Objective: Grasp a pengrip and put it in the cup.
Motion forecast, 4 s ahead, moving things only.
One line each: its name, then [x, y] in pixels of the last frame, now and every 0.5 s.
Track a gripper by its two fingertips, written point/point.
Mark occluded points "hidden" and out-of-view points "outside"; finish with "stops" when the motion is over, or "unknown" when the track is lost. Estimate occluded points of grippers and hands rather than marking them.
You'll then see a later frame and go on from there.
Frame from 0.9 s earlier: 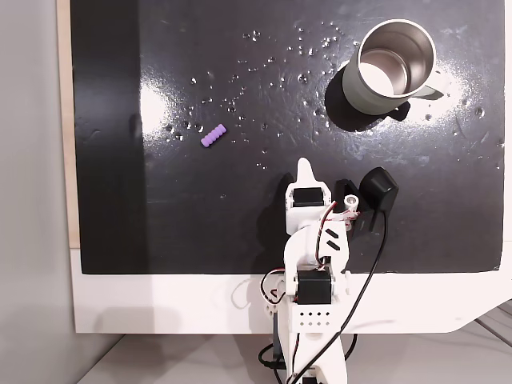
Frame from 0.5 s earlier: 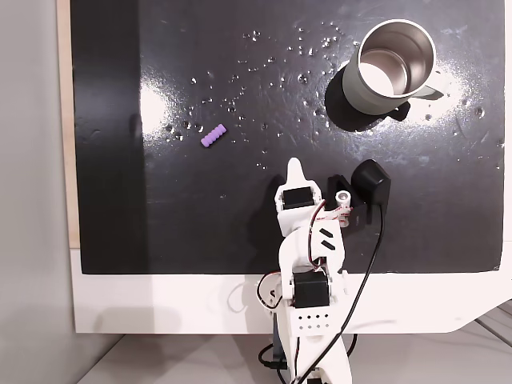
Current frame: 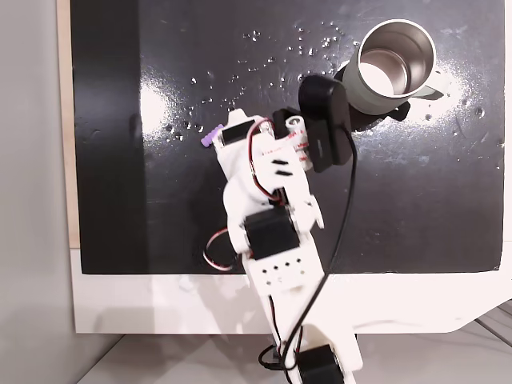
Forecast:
purple pen grip: [214, 135] hidden hidden hidden hidden hidden [341, 70] [396, 49] [397, 42]
gripper: [241, 119]/[241, 119] [210, 124]/[210, 124] [221, 134]/[215, 116] [223, 142]/[216, 126] [224, 145]/[223, 143] [215, 124]/[215, 123] [302, 79]/[302, 78] [406, 46]/[406, 45] [406, 45]/[406, 44]

